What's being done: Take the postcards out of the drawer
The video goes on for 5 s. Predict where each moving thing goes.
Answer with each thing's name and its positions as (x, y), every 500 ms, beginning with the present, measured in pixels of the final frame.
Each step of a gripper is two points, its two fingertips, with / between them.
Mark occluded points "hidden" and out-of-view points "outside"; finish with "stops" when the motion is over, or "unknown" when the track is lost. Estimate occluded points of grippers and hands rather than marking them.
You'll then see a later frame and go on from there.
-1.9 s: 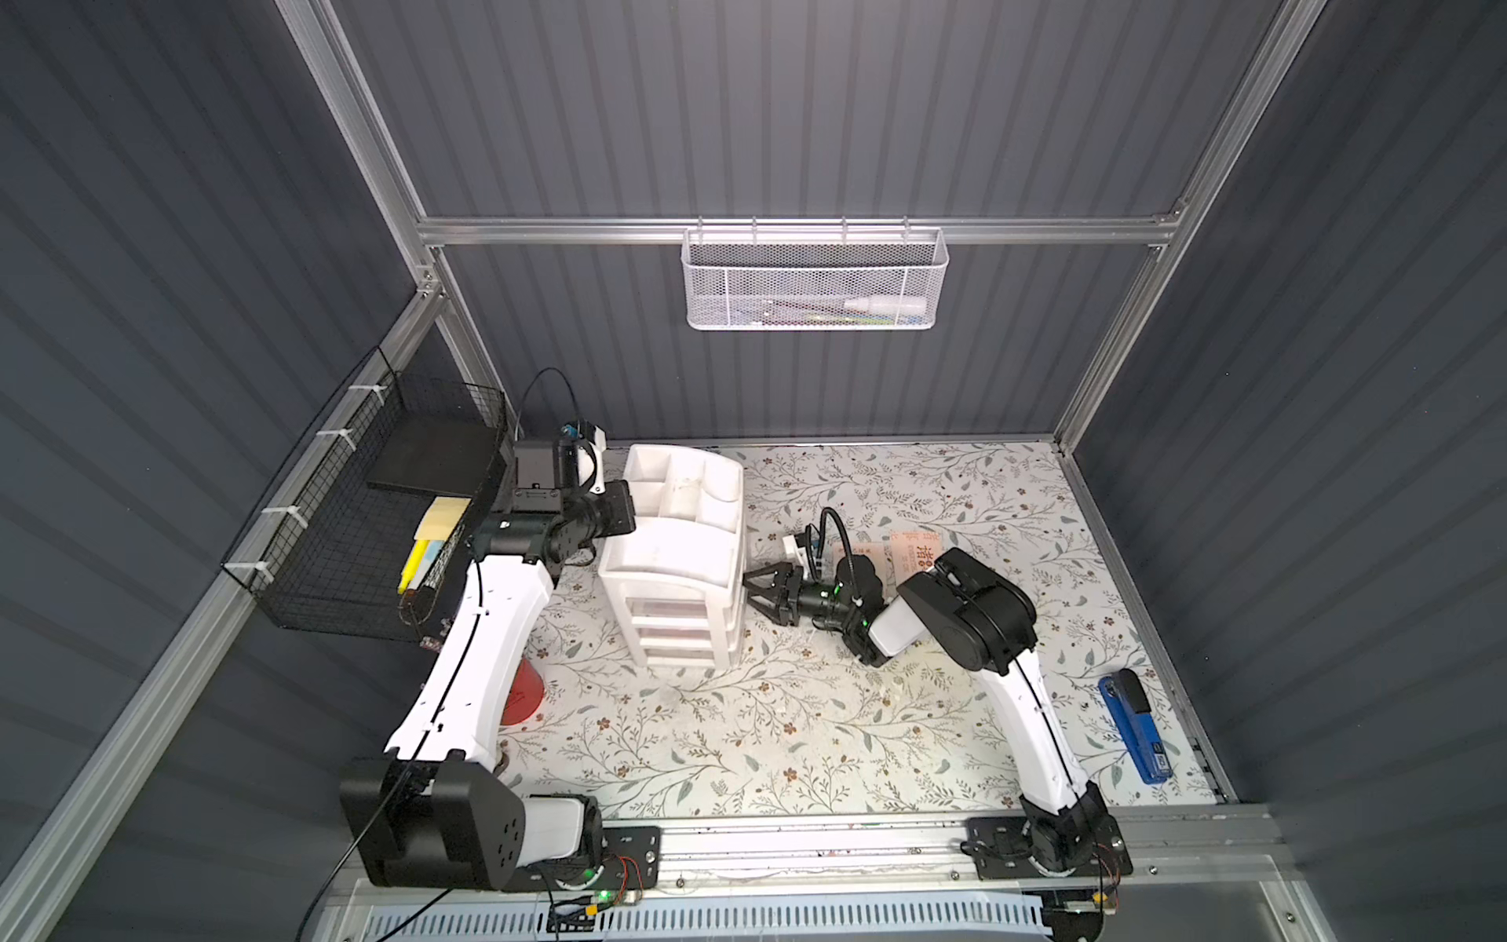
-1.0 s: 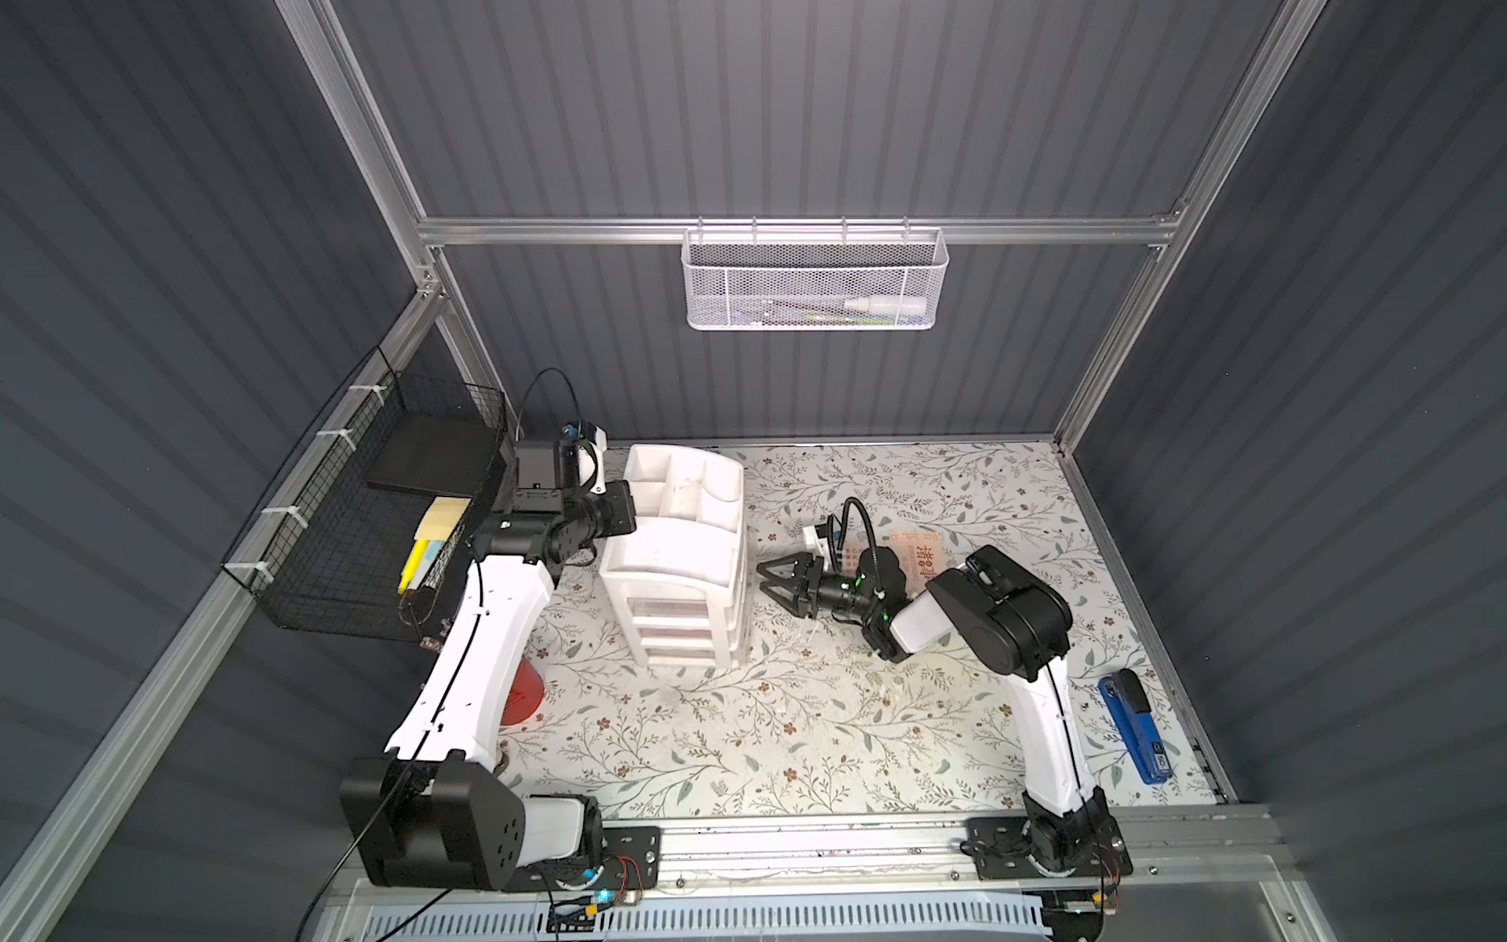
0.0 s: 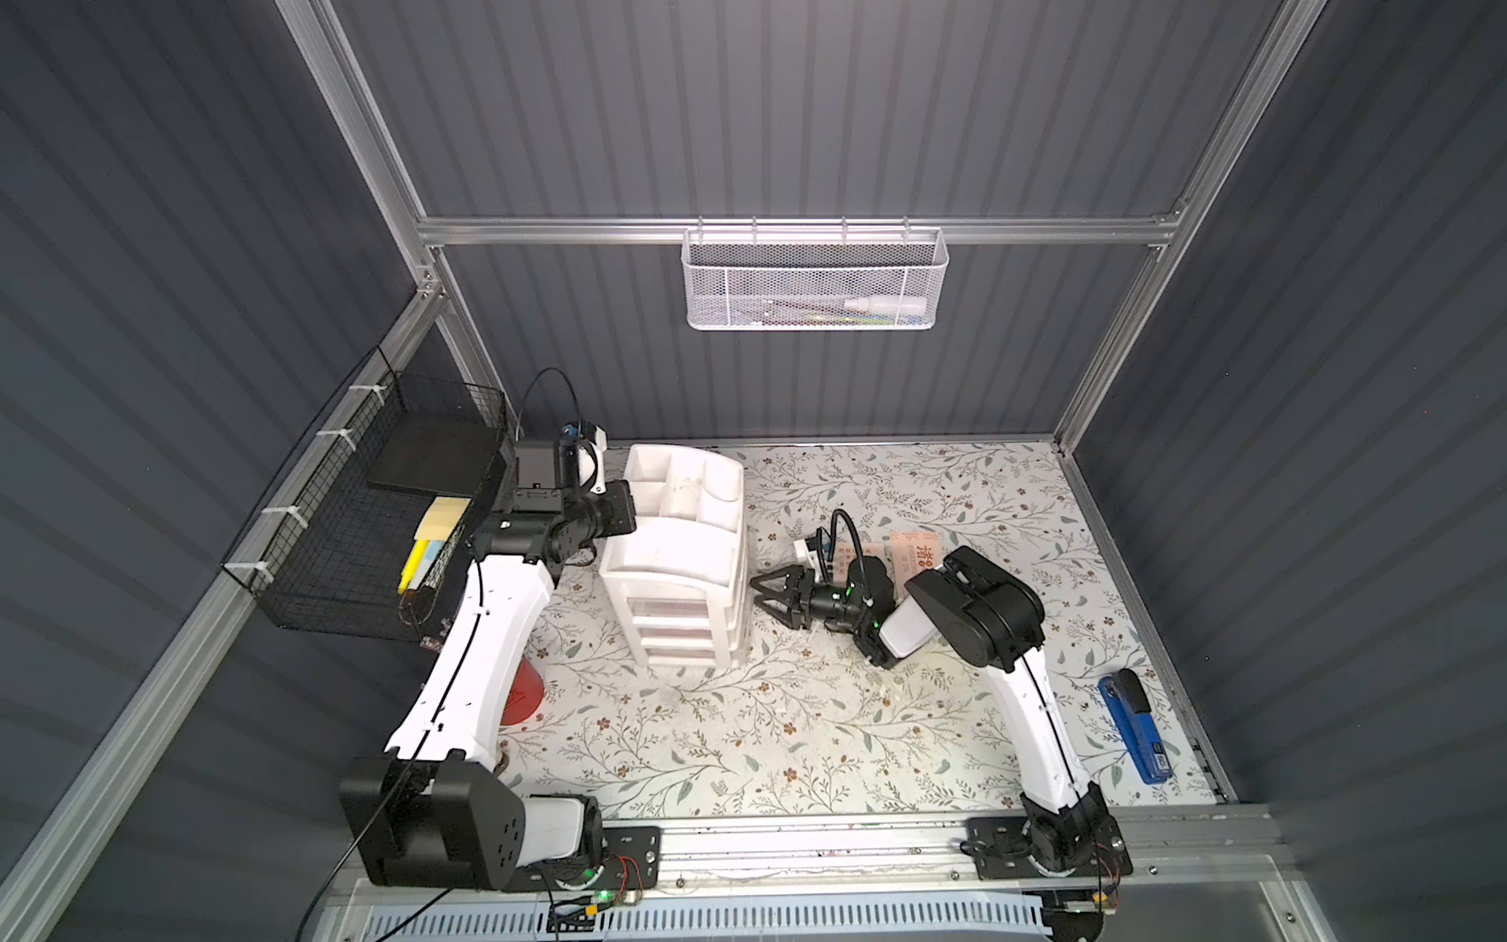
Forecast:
clear plastic drawer: (702, 589) (702, 589) (702, 589) (716, 589) (731, 589) stops
robot's left gripper: (624, 501)/(628, 500) (624, 501)/(628, 500) (624, 501)/(629, 500) (620, 501)/(625, 500) (613, 504)/(618, 504) (605, 512)/(611, 512) (599, 521)/(604, 520) stops
robot's right gripper: (750, 584)/(754, 601) (748, 586)/(751, 600) (746, 588)/(748, 598) (767, 585)/(769, 595) (778, 587)/(780, 596) stops

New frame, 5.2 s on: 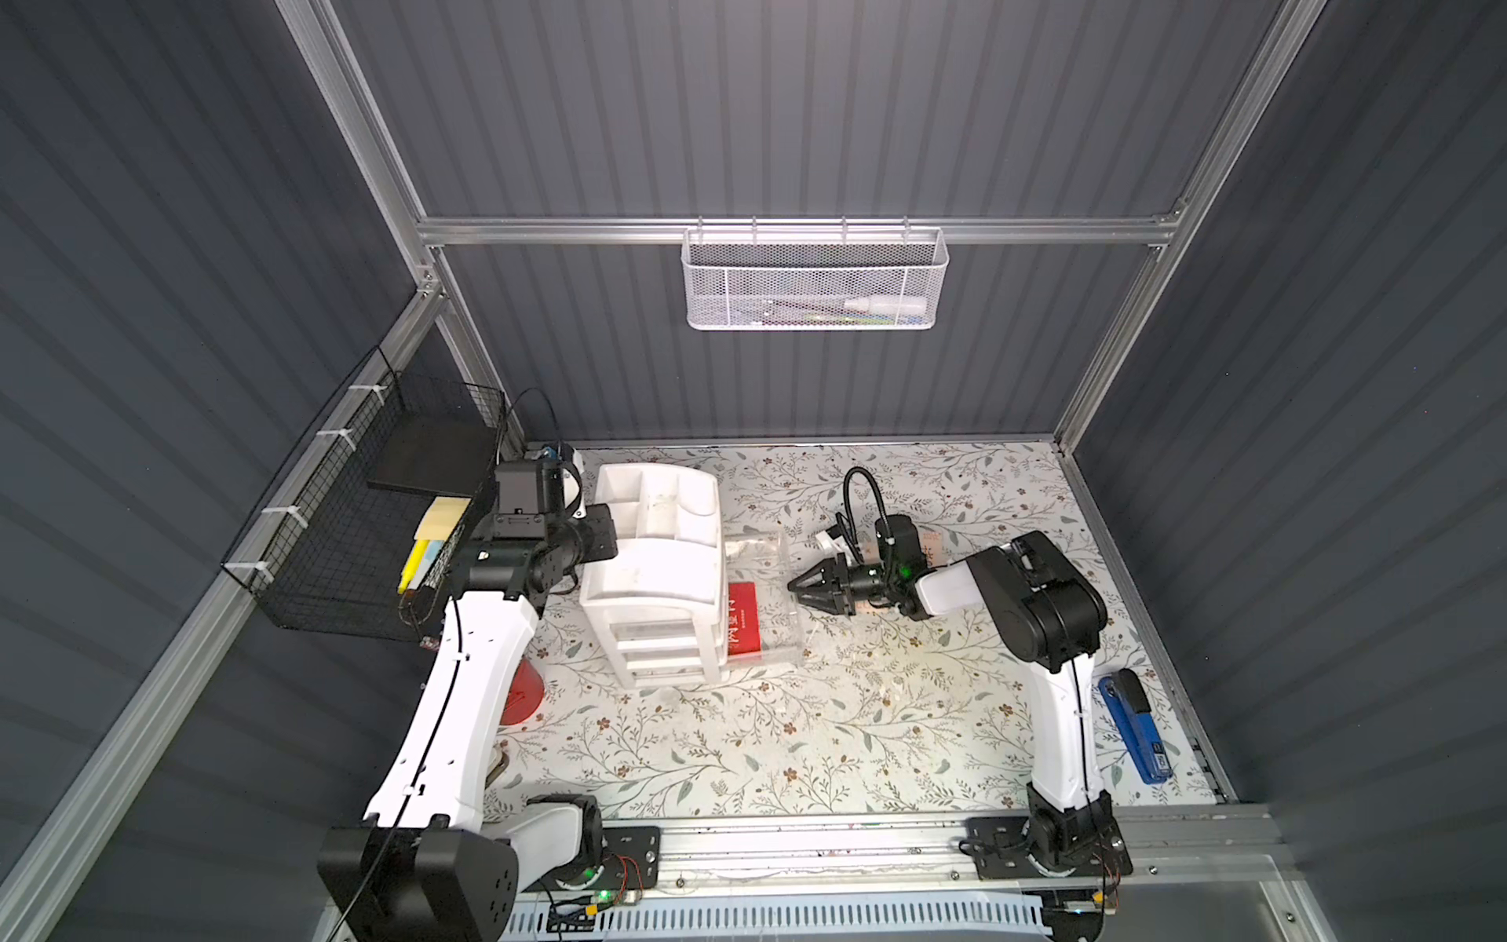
robot's right gripper: (789, 589)/(793, 598) (786, 596)/(791, 605) (784, 588)/(789, 598) (793, 588)/(803, 600) (792, 564)/(808, 572) (749, 601)/(772, 605) (736, 604)/(765, 608) (728, 609)/(757, 612) stops

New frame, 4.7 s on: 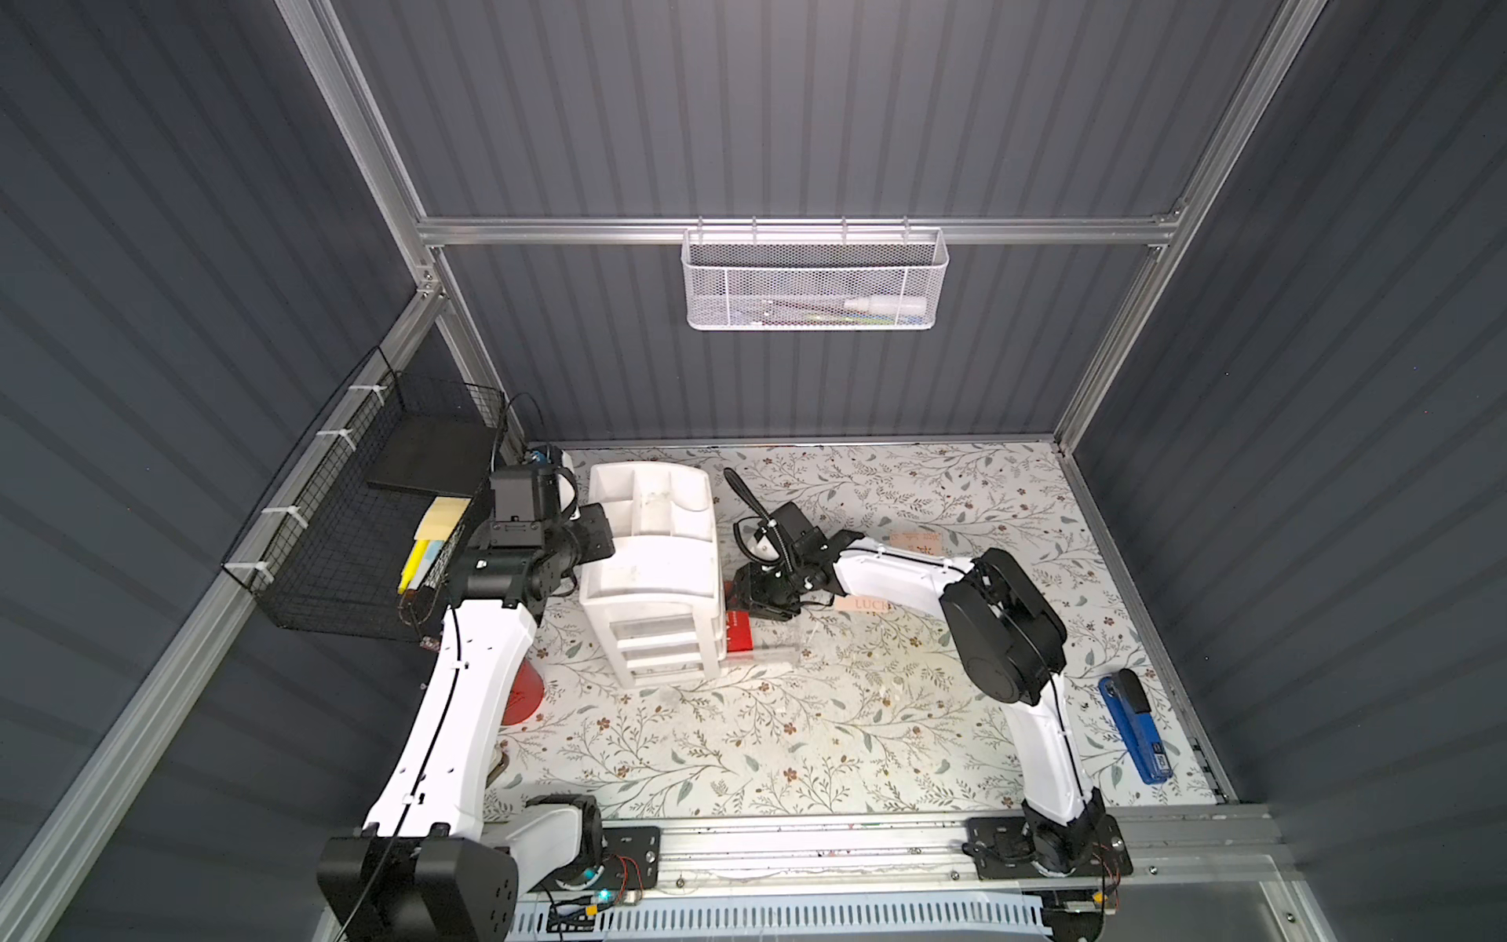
red postcard: (728, 617) (730, 615) (723, 612) (728, 608) (739, 582) (793, 617) (846, 652) (871, 681) stops
robot's right gripper: (722, 606)/(747, 614) (723, 603)/(743, 610) (726, 599)/(732, 601) (733, 594)/(735, 594) (748, 562)/(750, 563) (804, 558)/(805, 559) (869, 607)/(870, 608) (887, 673)/(888, 674) (882, 669)/(884, 670) stops

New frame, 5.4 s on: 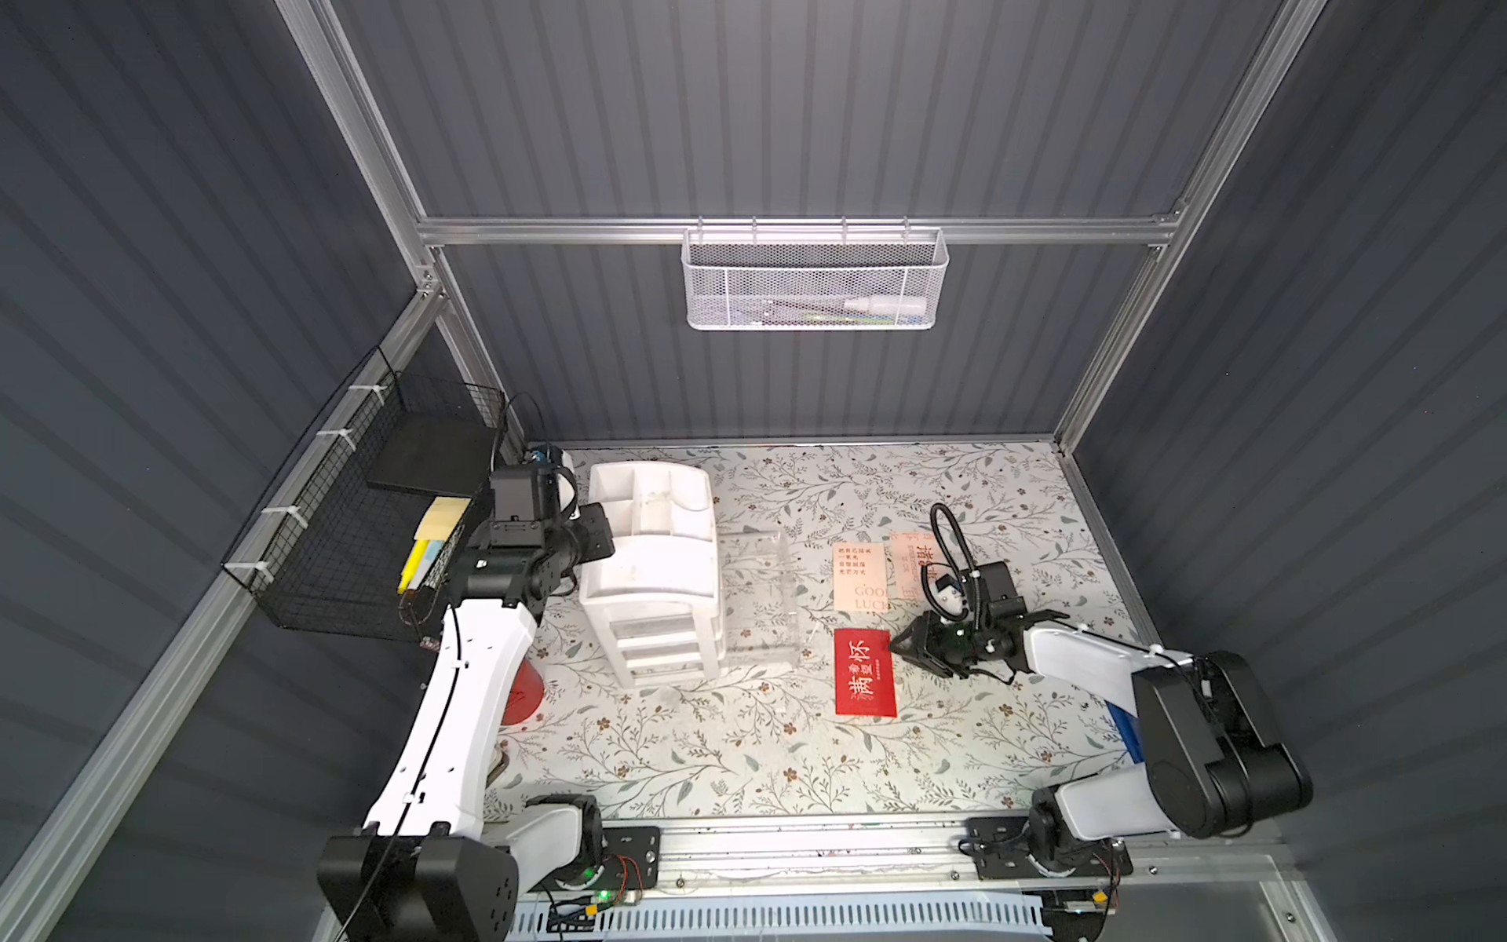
white drawer organizer: (652, 572) (652, 572) (654, 571) (655, 570) (655, 570) (656, 568) (663, 562) (681, 535) (708, 504) (734, 496) (739, 495)
clear plastic drawer: (742, 591) (742, 591) (742, 591) (733, 592) (719, 593) (689, 595) (688, 590) (701, 565) (720, 533) (738, 525) (744, 523)
robot's left gripper: (592, 524)/(597, 522) (593, 523)/(598, 522) (594, 522)/(599, 521) (597, 520)/(602, 519) (598, 519)/(603, 518) (601, 517)/(606, 516) (606, 512)/(611, 511) (627, 480)/(632, 479) (667, 447)/(670, 445) (685, 441)/(689, 440) (681, 444)/(694, 437)
robot's right gripper: (891, 647)/(905, 656) (889, 594)/(896, 599) (837, 586)/(842, 589) (795, 589)/(799, 591) (769, 589)/(773, 591) (731, 592)/(735, 594) (728, 588)/(732, 591) (795, 543)/(802, 548) (822, 563)/(830, 568) (836, 563)/(845, 569) (843, 577)/(853, 583)

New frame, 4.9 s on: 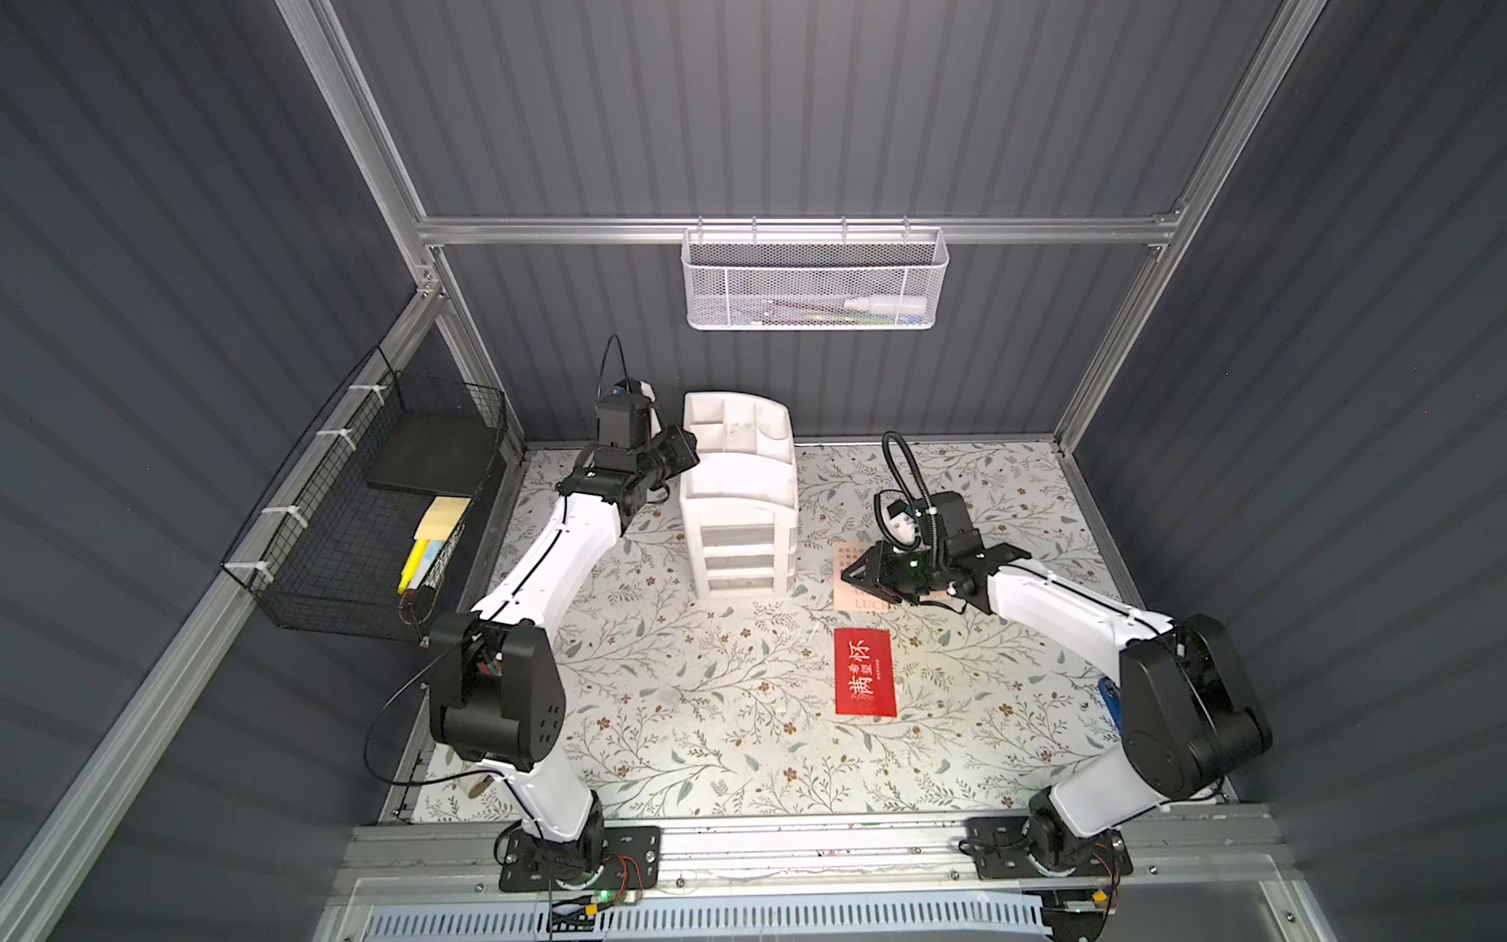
robot's left gripper: (682, 443)/(694, 437) (674, 443)/(698, 434) (652, 430)/(693, 421) (572, 413)/(645, 405) (558, 522)/(617, 502) (569, 573)/(625, 559) (562, 581)/(618, 568) (575, 579)/(630, 571) stops
robot's right gripper: (843, 576)/(852, 581) (842, 574)/(852, 580) (852, 567)/(867, 575) (936, 511)/(975, 535) (1036, 510)/(1089, 546) (1040, 546)/(1096, 577) (1016, 557)/(1067, 581) (992, 557)/(1040, 571) (971, 557)/(1016, 560) (956, 559)/(1005, 557) (964, 549)/(1018, 552)

